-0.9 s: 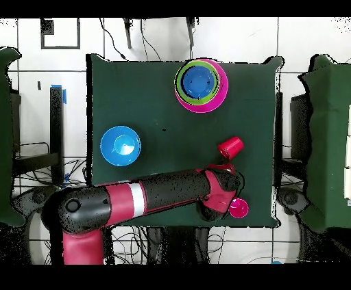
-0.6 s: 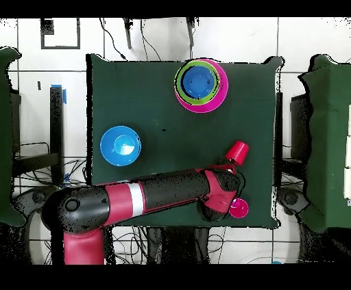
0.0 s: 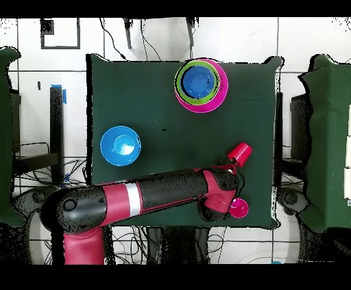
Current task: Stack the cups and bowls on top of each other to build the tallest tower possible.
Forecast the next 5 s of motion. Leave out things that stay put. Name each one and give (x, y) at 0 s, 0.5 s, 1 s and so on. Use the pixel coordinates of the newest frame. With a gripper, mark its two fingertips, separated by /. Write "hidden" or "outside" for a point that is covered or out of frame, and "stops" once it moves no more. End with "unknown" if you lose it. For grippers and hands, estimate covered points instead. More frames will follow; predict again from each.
red plastic cup: (240, 154) (239, 152) (237, 147) (241, 148) (242, 148) (245, 150) (245, 153) stops
gripper: (223, 158)/(233, 157) (225, 152)/(227, 152) (229, 148)/(229, 148) (226, 149)/(234, 148) (227, 149)/(237, 149) (234, 152)/(244, 153) (239, 154)/(248, 154) (242, 152)/(243, 152) (241, 152)/(243, 153) (238, 155)/(247, 156) (237, 158)/(246, 159)

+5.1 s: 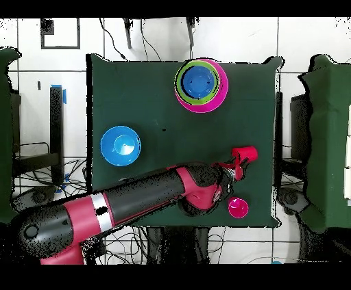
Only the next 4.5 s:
red plastic cup: (245, 155) (245, 155) (245, 155) (245, 155) (245, 155) (245, 155) (245, 151) (246, 149) stops
gripper: (237, 158)/(246, 159) (231, 157)/(241, 158) (229, 158)/(238, 159) (228, 160)/(237, 161) (231, 162)/(239, 163) (237, 160)/(245, 162) (238, 148)/(246, 149) (244, 142)/(244, 142) (245, 142)/(245, 142) (242, 143)/(242, 143)

